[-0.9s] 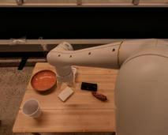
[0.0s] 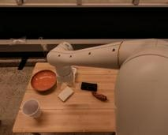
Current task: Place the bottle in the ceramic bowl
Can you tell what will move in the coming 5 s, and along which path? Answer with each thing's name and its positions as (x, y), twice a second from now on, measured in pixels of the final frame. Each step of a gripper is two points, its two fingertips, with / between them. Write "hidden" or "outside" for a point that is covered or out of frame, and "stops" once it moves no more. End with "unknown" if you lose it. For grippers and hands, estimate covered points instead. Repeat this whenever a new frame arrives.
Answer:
white bottle with label: (72, 76) (72, 76) (72, 76) (72, 76) (72, 76) (72, 76) (72, 76) (72, 76) (72, 76) (70, 76) (65, 75)
robot's right gripper: (59, 88)/(75, 87) (59, 88)/(75, 87) (59, 88)/(75, 87) (58, 83)/(74, 81) (56, 73)/(71, 72) (61, 71)/(74, 70) (63, 72)/(75, 71) (65, 73)/(77, 72) (66, 74)/(78, 74) (69, 76)/(75, 76) (69, 76)/(70, 76)

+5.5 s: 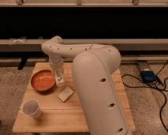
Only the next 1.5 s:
white bottle with label: (59, 75) (50, 75) (45, 74) (45, 74)
robot's right gripper: (58, 74)/(59, 74) (47, 75)/(53, 73) (37, 77)/(52, 71) (36, 76)/(52, 69)

